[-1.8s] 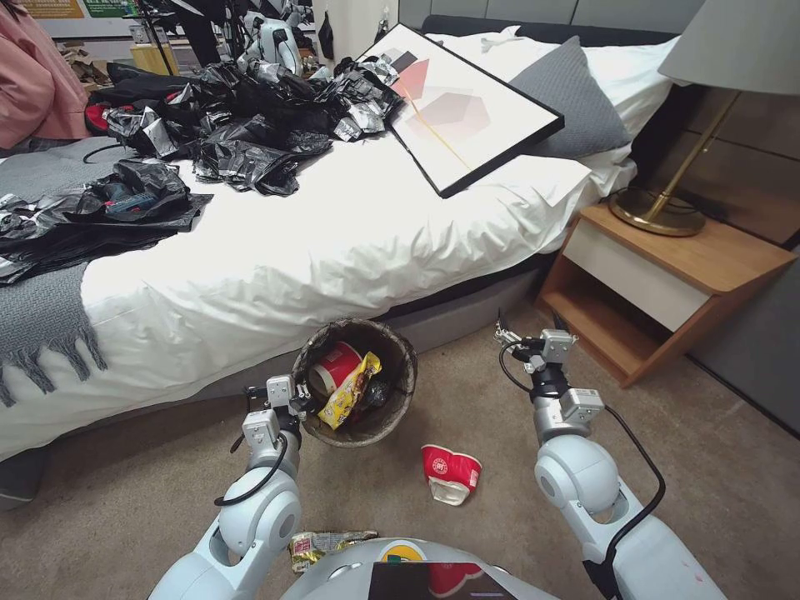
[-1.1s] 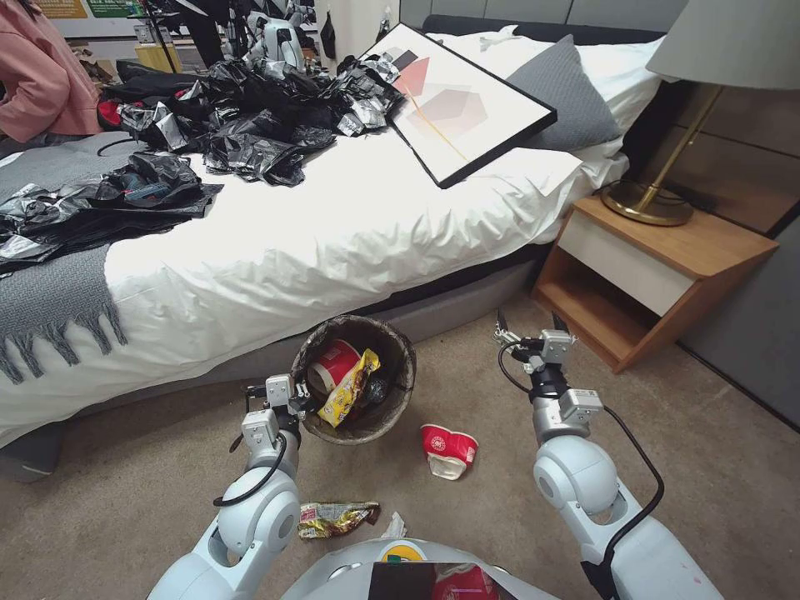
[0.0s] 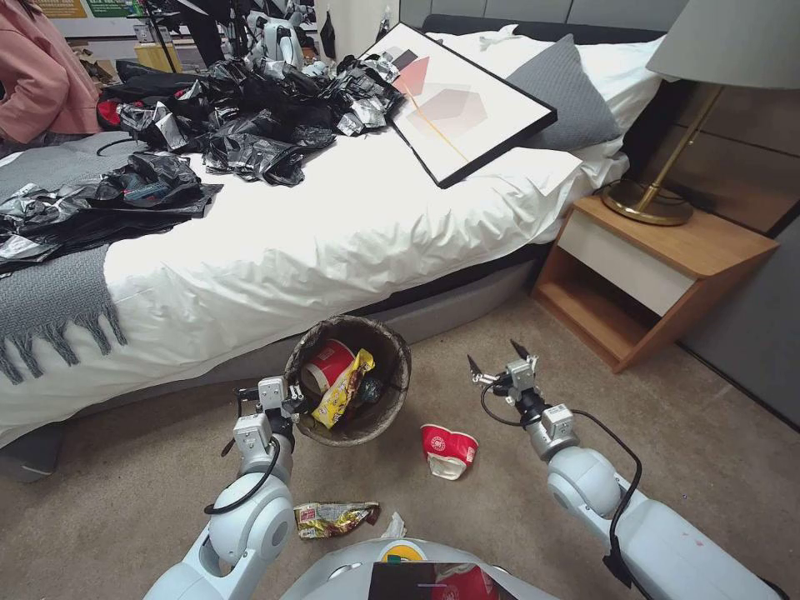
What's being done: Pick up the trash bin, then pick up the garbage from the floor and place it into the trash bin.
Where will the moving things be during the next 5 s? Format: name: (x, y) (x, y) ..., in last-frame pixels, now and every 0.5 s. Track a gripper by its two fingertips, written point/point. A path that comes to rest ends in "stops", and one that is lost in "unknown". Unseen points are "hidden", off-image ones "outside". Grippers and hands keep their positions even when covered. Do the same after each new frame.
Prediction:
dark round trash bin: (348, 380) (347, 382) (346, 382) (346, 382) (346, 381) (345, 379) (346, 379) (348, 379) (351, 382) (356, 385) (363, 391)
crushed red and white paper cup: (449, 451) (449, 451) (449, 451) (449, 451) (449, 451) (449, 451) (452, 449) (456, 441) (480, 394) (501, 334) (453, 309)
robot's left gripper: (297, 370)/(297, 370) (296, 370)/(296, 370) (297, 372)/(297, 372) (295, 373)/(295, 373) (296, 371)/(296, 371) (295, 369)/(295, 369) (296, 369)/(296, 369) (297, 369)/(298, 369) (300, 370)/(301, 369) (306, 375)/(306, 375) (315, 382)/(315, 382)
robot's right gripper: (516, 335)/(473, 347) (506, 343)/(466, 359) (484, 377)/(453, 401) (461, 407)/(436, 437) (457, 431)/(433, 463) (462, 442)/(438, 474) (458, 446)/(443, 466) (454, 449)/(453, 450) (476, 405)/(476, 405) (516, 320)/(516, 320) (484, 257)/(484, 257)

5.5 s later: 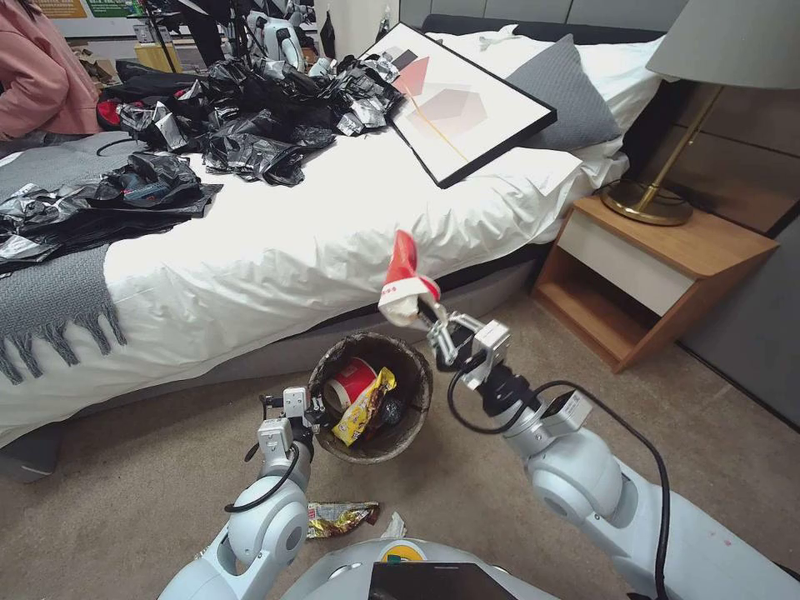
crushed red and white paper cup: (406, 284) (378, 332) (362, 364) (368, 385) (360, 418) (358, 421) (354, 420) stops
crumpled white tissue: (394, 530) (394, 530) (394, 530) (394, 530) (394, 530) (394, 530) (394, 530) (394, 530) (395, 530) (403, 531) (420, 534)
gold and brown snack wrapper: (335, 519) (335, 519) (335, 519) (335, 519) (335, 519) (335, 519) (335, 519) (335, 519) (336, 518) (346, 512) (365, 506)
robot's right gripper: (418, 295)/(417, 295) (380, 356)/(379, 356) (367, 372)/(367, 372) (371, 371)/(360, 382) (390, 362)/(360, 394) (410, 342)/(371, 378) (505, 269)/(453, 280) (578, 304)/(521, 304) (579, 317)/(522, 316) (566, 322)/(511, 322) (551, 324)/(497, 324)

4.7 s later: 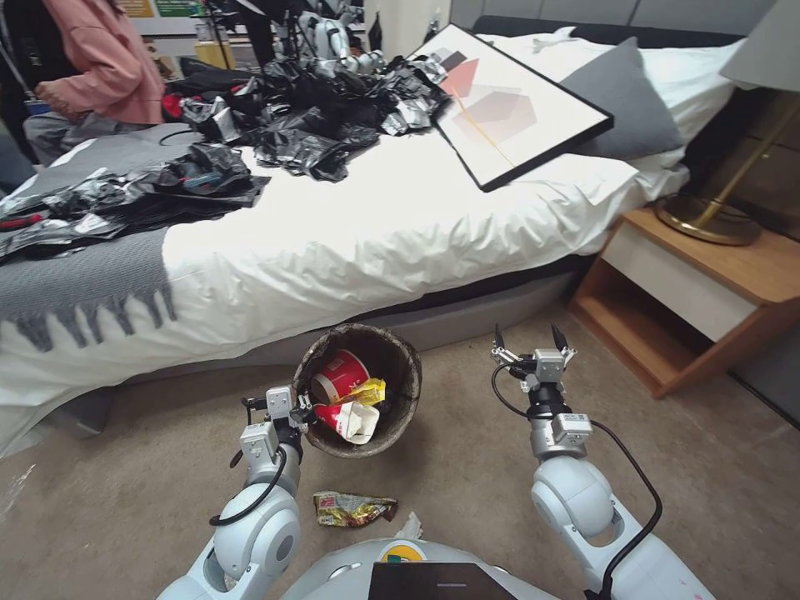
dark round trash bin: (358, 390) (357, 389) (355, 388) (353, 387) (350, 385) (349, 384) (347, 383) (345, 381) (339, 381) stops
crushed red and white paper cup: (349, 421) (348, 420) (347, 418) (345, 416) (343, 414) (341, 413) (340, 412) (339, 411) (332, 412) stops
crumpled white tissue: (409, 531) (427, 536) (436, 535) (433, 525) (429, 516) (428, 501) (426, 486) (425, 470) stops
gold and brown snack wrapper: (352, 509) (374, 504) (386, 497) (386, 486) (386, 475) (387, 462) (389, 449) (390, 436) stops
robot's left gripper: (306, 380)/(306, 380) (306, 379)/(306, 379) (305, 379)/(306, 379) (301, 376)/(301, 376) (301, 376)/(301, 376) (300, 376)/(300, 375) (300, 375)/(300, 375) (296, 373)/(296, 373) (288, 375)/(288, 375) stops
robot's right gripper: (556, 324)/(502, 324) (548, 324)/(495, 324) (545, 324)/(492, 324) (542, 325)/(491, 325) (542, 325)/(490, 326) (542, 326)/(490, 327) (541, 328)/(489, 328) (524, 341)/(478, 348) (486, 384)/(451, 404) (463, 416)/(432, 441) (456, 435)/(428, 463)

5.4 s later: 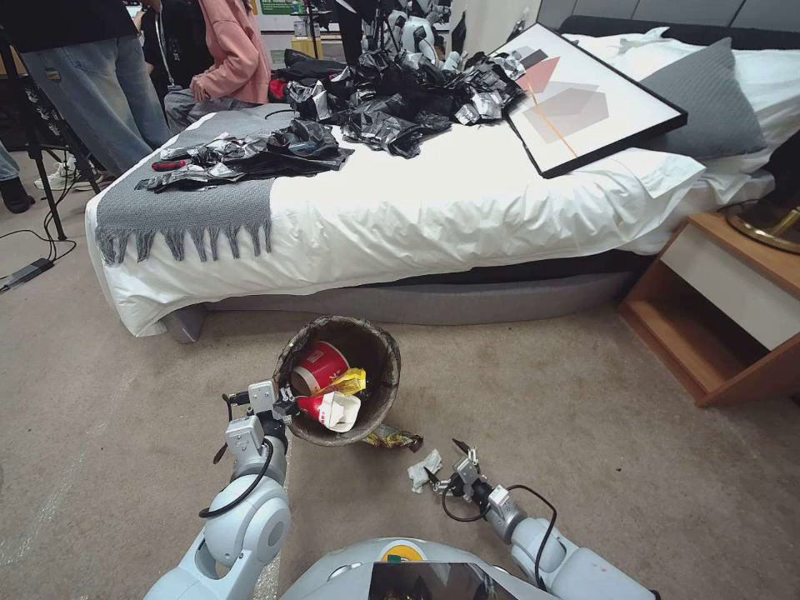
dark round trash bin: (338, 380) (338, 379) (338, 377) (339, 375) (339, 374) (341, 376) (344, 381) (349, 387) stops
crumpled white tissue: (425, 470) (425, 470) (427, 473) (428, 471) (430, 468) (436, 442) (446, 380) (436, 315) (396, 320) (370, 360) (366, 382)
robot's left gripper: (286, 373)/(286, 373) (287, 372)/(287, 372) (287, 370)/(288, 369) (288, 368)/(288, 368) (287, 367)/(287, 367) (289, 367)/(289, 367) (294, 372)/(294, 372) (298, 378)/(299, 378) stops
robot's right gripper: (451, 442)/(424, 469) (433, 444)/(406, 473) (437, 460)/(410, 489) (433, 465)/(411, 488) (422, 464)/(414, 472) (420, 457)/(420, 457) (446, 372)/(445, 372) (445, 286)/(444, 286) (400, 292)/(400, 293) (361, 347)/(361, 347) (362, 360)/(357, 364)

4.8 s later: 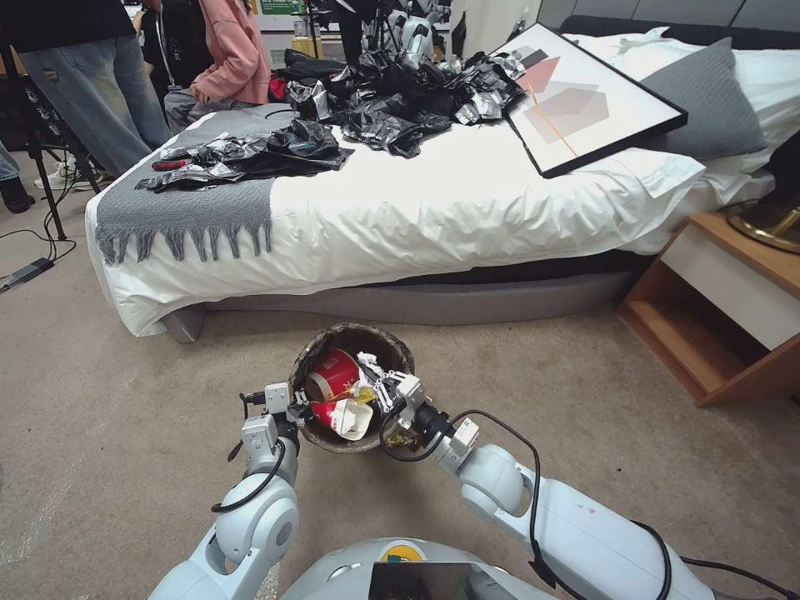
crumpled white tissue: (369, 374) (362, 393) (358, 401) (357, 400) stops
gold and brown snack wrapper: (390, 436) (390, 436) (390, 436) (390, 436) (390, 436) (390, 436) (407, 438) (428, 440) (441, 441) stops
robot's right gripper: (358, 363)/(358, 363) (369, 351)/(351, 367) (380, 342)/(343, 374) (432, 294)/(388, 314) (521, 298)/(471, 304) (527, 338)/(478, 342) (520, 339)/(472, 343) (517, 337)/(469, 341) (514, 337)/(466, 342) (516, 337)/(469, 342) (492, 340)/(452, 353)

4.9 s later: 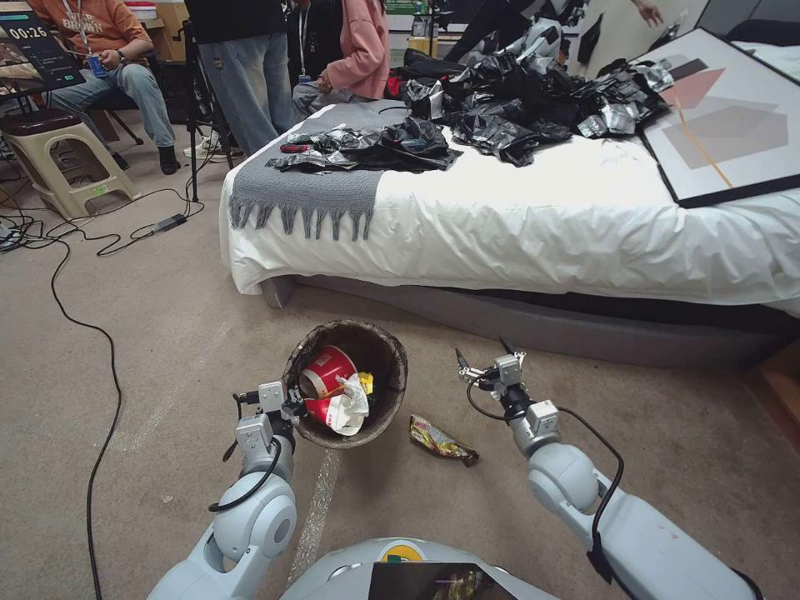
dark round trash bin: (345, 384) (344, 385) (342, 384) (342, 382) (342, 382) (343, 381) (344, 381) (345, 381) (349, 384) (356, 392) (360, 397)
crushed red and white paper cup: (336, 414) (335, 414) (334, 414) (334, 412) (335, 411) (335, 410) (336, 409) (337, 409) (341, 413) (347, 421) (350, 427)
crumpled white tissue: (351, 397) (350, 398) (349, 397) (349, 396) (350, 394) (350, 394) (351, 394) (352, 394) (356, 398) (362, 406) (365, 411)
gold and brown snack wrapper: (441, 441) (441, 441) (441, 441) (441, 441) (441, 441) (441, 441) (439, 440) (445, 421) (460, 363) (470, 293) (464, 261)
robot's left gripper: (295, 375)/(295, 375) (295, 376)/(295, 376) (293, 376)/(293, 376) (294, 375)/(294, 374) (294, 375)/(294, 375) (293, 373)/(293, 373) (295, 373)/(295, 373) (296, 373)/(296, 373) (299, 375)/(300, 375) (304, 379)/(304, 379) (310, 387)/(310, 387)
robot's right gripper: (498, 337)/(456, 349) (462, 362)/(431, 382) (445, 390)/(418, 414) (446, 413)/(421, 439) (449, 424)/(425, 450) (447, 433)/(423, 460) (444, 429)/(430, 444) (441, 429)/(439, 430) (457, 362)/(457, 362) (472, 311)/(471, 311) (455, 263)/(455, 263)

